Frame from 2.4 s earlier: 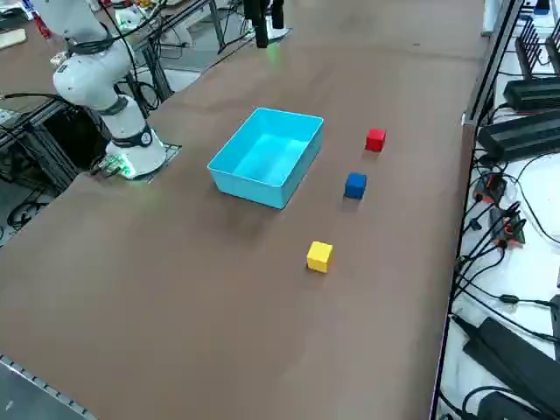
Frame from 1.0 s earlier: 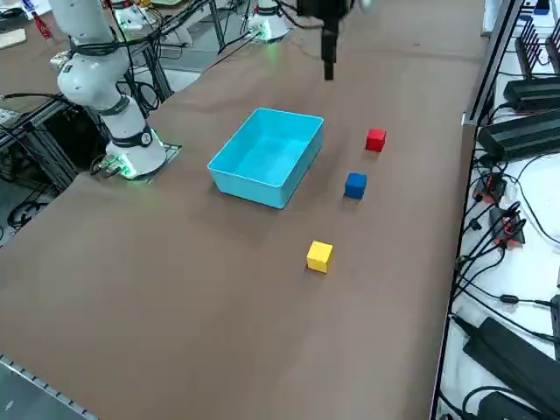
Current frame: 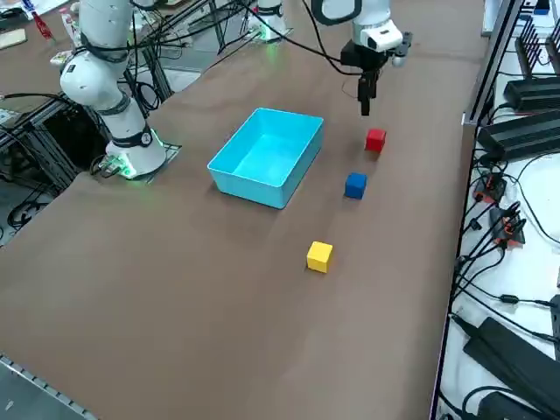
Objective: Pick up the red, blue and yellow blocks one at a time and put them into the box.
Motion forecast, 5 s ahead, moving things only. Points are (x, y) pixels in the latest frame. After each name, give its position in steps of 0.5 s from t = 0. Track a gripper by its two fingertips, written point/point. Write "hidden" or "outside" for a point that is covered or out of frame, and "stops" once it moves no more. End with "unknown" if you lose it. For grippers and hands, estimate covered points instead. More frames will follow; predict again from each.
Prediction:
red block: (375, 140) (375, 140) (375, 140) (375, 140) (375, 141) (375, 141) (376, 142) (376, 141) (376, 141) (375, 127) (359, 122)
gripper: (366, 115)/(373, 98) (374, 118)/(382, 101) (378, 123)/(385, 107) (380, 136)/(386, 120) (380, 139)/(385, 123) (379, 141)/(383, 126) (375, 146)/(380, 130) (375, 147)/(379, 132) (376, 147)/(379, 136) (378, 140)/(381, 129) (363, 112)/(369, 101)

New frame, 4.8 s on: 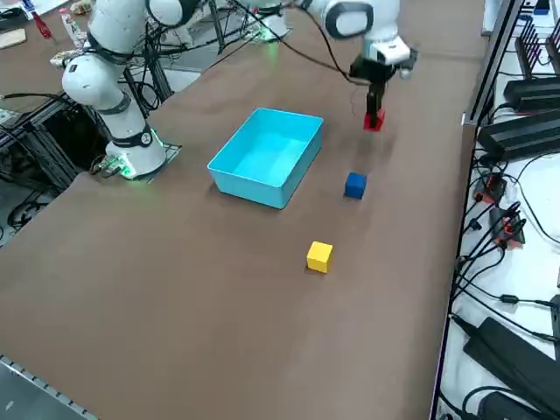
red block: (374, 120) (343, 123) (312, 127) (281, 130) (280, 138) (279, 146) stops
gripper: (372, 125)/(377, 114) (344, 107)/(351, 97) (300, 118)/(308, 107) (278, 139)/(286, 127) (274, 150)/(282, 139) (275, 146)/(286, 131) (283, 125)/(295, 109) (315, 133)/(327, 116) (346, 165)/(356, 147) (356, 180)/(365, 161) (355, 189)/(362, 169)

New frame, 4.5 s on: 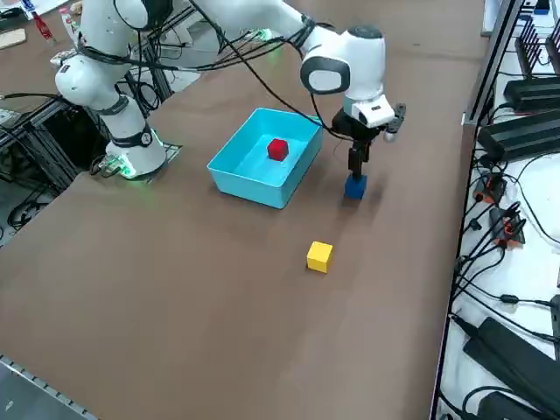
blue block: (355, 186) (355, 186) (355, 187) (351, 177) (341, 156) (332, 134) (314, 131) (294, 135) (278, 137) stops
gripper: (356, 180)/(365, 161) (355, 189)/(362, 169) (355, 190)/(362, 171) (354, 194)/(360, 176) (354, 191)/(359, 176) (337, 149)/(344, 136) (291, 126)/(300, 115) (273, 138)/(281, 126) (274, 146)/(282, 135) (273, 148)/(284, 132) (278, 138)/(289, 123)

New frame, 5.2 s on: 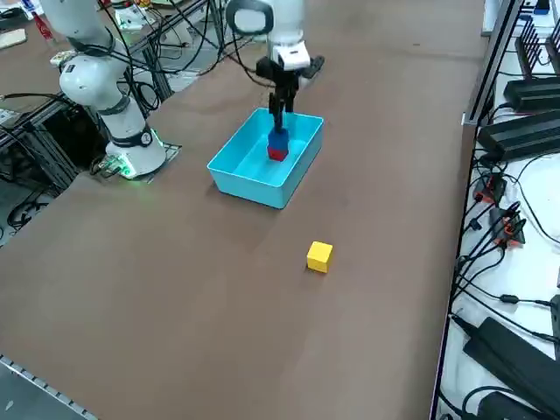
yellow block: (319, 256) (319, 256) (319, 256) (319, 256) (319, 256) (320, 257) (320, 257) (320, 228) (314, 186) (297, 146) (289, 152)
gripper: (278, 126)/(290, 111) (285, 123)/(296, 106) (298, 166)/(310, 145) (314, 216)/(325, 191) (319, 249)/(327, 222) (316, 265)/(325, 237) (318, 272)/(326, 245) (322, 262)/(328, 242) (317, 193)/(323, 173) (289, 151)/(297, 134) (275, 152)/(283, 138)

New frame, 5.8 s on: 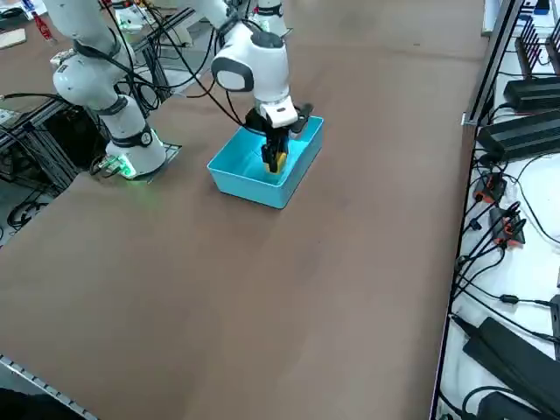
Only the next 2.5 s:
gripper: (274, 171)/(281, 157) (276, 171)/(286, 153) (277, 151)/(288, 132) (278, 104)/(290, 84) (275, 53)/(288, 35) (273, 36)/(288, 18)

